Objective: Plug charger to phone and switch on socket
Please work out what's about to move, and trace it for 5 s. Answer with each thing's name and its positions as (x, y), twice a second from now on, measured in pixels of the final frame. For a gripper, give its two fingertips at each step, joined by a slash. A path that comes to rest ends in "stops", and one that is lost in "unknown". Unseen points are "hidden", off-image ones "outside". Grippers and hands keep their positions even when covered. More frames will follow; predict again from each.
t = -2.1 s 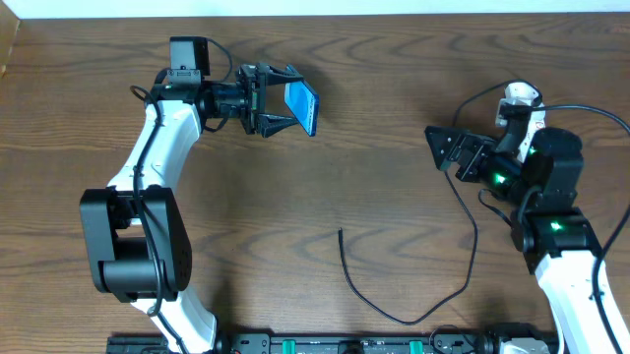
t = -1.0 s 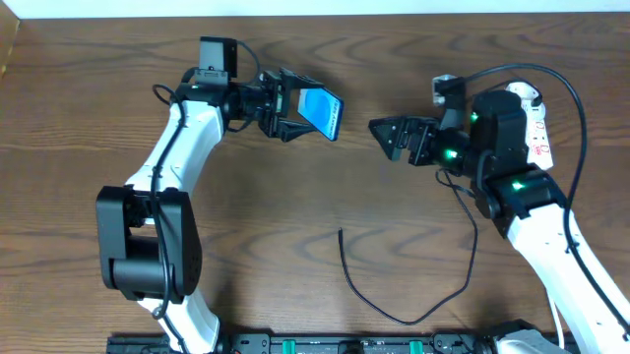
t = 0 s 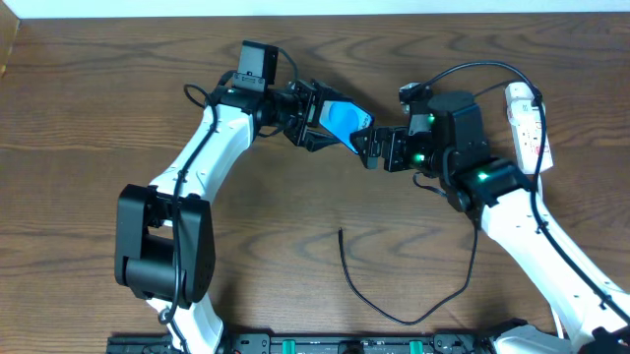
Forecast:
blue Galaxy smartphone: (345, 123) (353, 127) (359, 132) (360, 136) (372, 132) (384, 113) (373, 90) (355, 85) (343, 88) (338, 88) (336, 86)
robot's left gripper: (340, 135)/(351, 101) (352, 142)/(365, 109) (355, 143)/(368, 110) (361, 125)/(362, 122) (346, 122)/(356, 87) (329, 95)/(339, 60) (317, 94)/(331, 52) (310, 91)/(321, 45) (313, 92)/(322, 45) stops
robot's right gripper: (351, 137)/(391, 134) (347, 137)/(379, 134) (362, 135)/(368, 134) (365, 141)/(365, 141) (376, 135)/(376, 135) (400, 113)/(400, 113) (386, 88)/(386, 88) (373, 87)/(373, 87) (359, 92)/(359, 92) (354, 93)/(354, 93) (346, 86)/(346, 86)

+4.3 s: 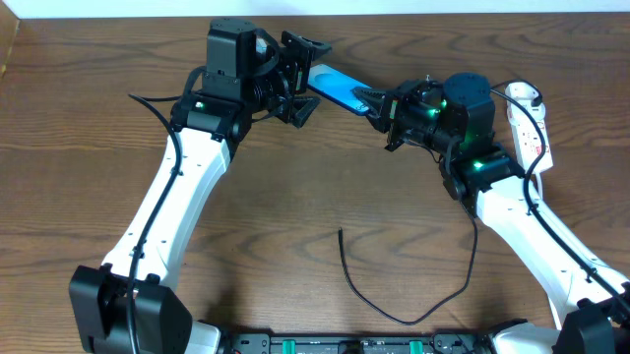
blue Galaxy smartphone: (339, 88) (337, 87) (334, 85) (333, 84) (332, 86) (332, 86) (332, 85) (319, 81) (259, 74) (221, 80) (212, 81)
robot's left gripper: (318, 94)/(328, 47) (316, 93)/(323, 44) (317, 92)/(322, 46) (317, 86)/(322, 53) (321, 80)/(324, 61) (327, 75)/(328, 70) (327, 74)/(328, 72) (312, 69)/(312, 67) (255, 58)/(255, 57) (221, 61)/(221, 60) (222, 62)/(222, 61)
robot's right gripper: (354, 93)/(354, 93) (349, 92)/(349, 92) (346, 86)/(346, 86) (342, 89)/(342, 89) (341, 89)/(341, 89) (341, 89)/(341, 89) (342, 83)/(340, 93) (344, 61)/(340, 106) (348, 77)/(358, 100) (332, 99)/(345, 103) (317, 117)/(356, 122)

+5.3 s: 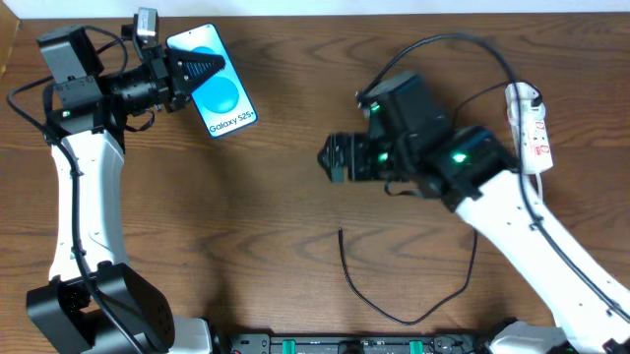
blue Galaxy smartphone: (212, 81) (212, 81) (212, 81) (212, 81) (212, 81) (212, 81) (212, 81) (211, 79) (207, 67) (201, 51) (217, 52)
black charger cable: (465, 208) (465, 208) (465, 208) (465, 208) (465, 208) (464, 208) (464, 208) (450, 200) (421, 187) (404, 181) (396, 179)
robot's left gripper: (222, 62)/(222, 61) (222, 62)/(222, 61) (222, 62)/(222, 61) (222, 62)/(222, 61) (222, 62)/(222, 61) (222, 62)/(222, 61) (222, 62)/(222, 61) (222, 61)/(222, 61) (217, 49)/(218, 48) (211, 30)/(211, 29) (229, 31)/(229, 31)
robot's right gripper: (321, 160)/(366, 160) (317, 214)/(358, 212) (307, 237)/(349, 233) (315, 244)/(353, 241) (325, 245)/(345, 243) (325, 247)/(344, 246) (335, 245)/(335, 245) (297, 207)/(297, 207) (267, 152)/(267, 152) (259, 149)/(259, 149) (258, 143)/(258, 143)

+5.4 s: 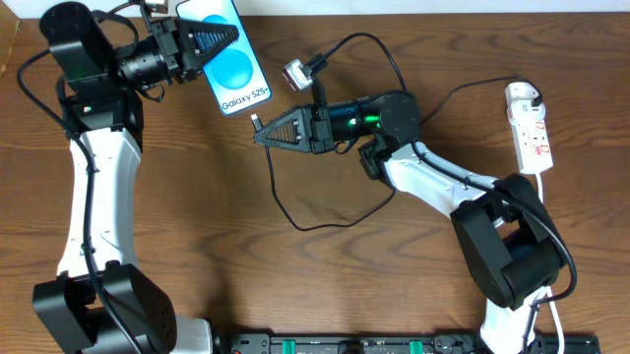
blue Galaxy smartphone: (224, 53) (232, 55) (232, 54) (232, 53) (232, 55) (232, 57) (232, 57) (232, 57) (232, 57) (232, 57) (237, 59)
robot's left gripper: (236, 32)/(236, 32) (245, 34)/(245, 33) (245, 33)/(245, 32) (244, 31)/(244, 31) (245, 33)/(245, 33) (246, 35)/(246, 35) (246, 36)/(246, 36) (246, 36)/(246, 36) (246, 36)/(246, 36) (246, 36)/(246, 36) (254, 40)/(254, 40)

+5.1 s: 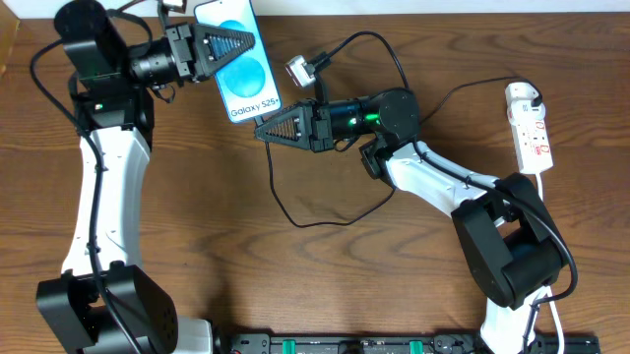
blue Galaxy smartphone: (238, 60) (228, 58) (227, 57) (227, 57) (228, 58) (228, 59) (228, 58) (227, 57) (225, 56) stops
robot's right gripper: (258, 134)/(258, 134) (252, 147)/(252, 147) (252, 147)/(252, 147) (255, 143)/(255, 143) (254, 141)/(254, 141) (254, 139)/(254, 139) (254, 139)/(254, 139) (253, 137)/(253, 137) (253, 135)/(253, 135) stops

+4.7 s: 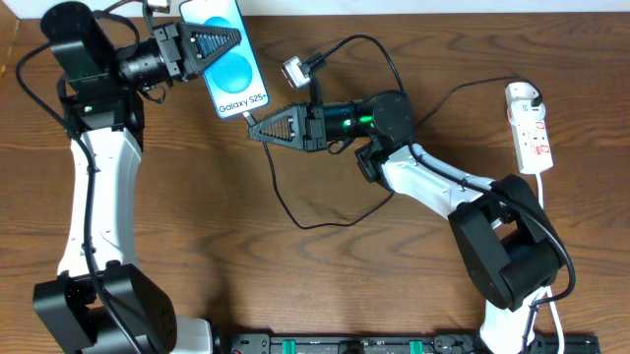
blue Galaxy smartphone: (224, 55) (224, 50) (224, 45) (222, 41) (217, 36) (214, 31) (210, 26) (207, 22) (207, 21) (209, 23) (210, 26)
robot's left gripper: (240, 36)/(240, 36) (244, 33)/(244, 33) (242, 27)/(243, 27) (239, 22)/(240, 22) (231, 19)/(231, 19) (225, 12)/(225, 11) (221, 8)/(221, 7) (215, 4)/(215, 4) (215, 5)/(216, 5) (217, 7)/(217, 7) (220, 11)/(221, 10)
robot's right gripper: (252, 132)/(252, 132) (252, 129)/(252, 129) (251, 121)/(251, 121) (246, 115)/(246, 115) (247, 108)/(247, 108) (248, 99)/(248, 99) (249, 91)/(249, 91) (252, 80)/(252, 80) (250, 83)/(250, 83) (249, 87)/(249, 87) (248, 91)/(248, 91)

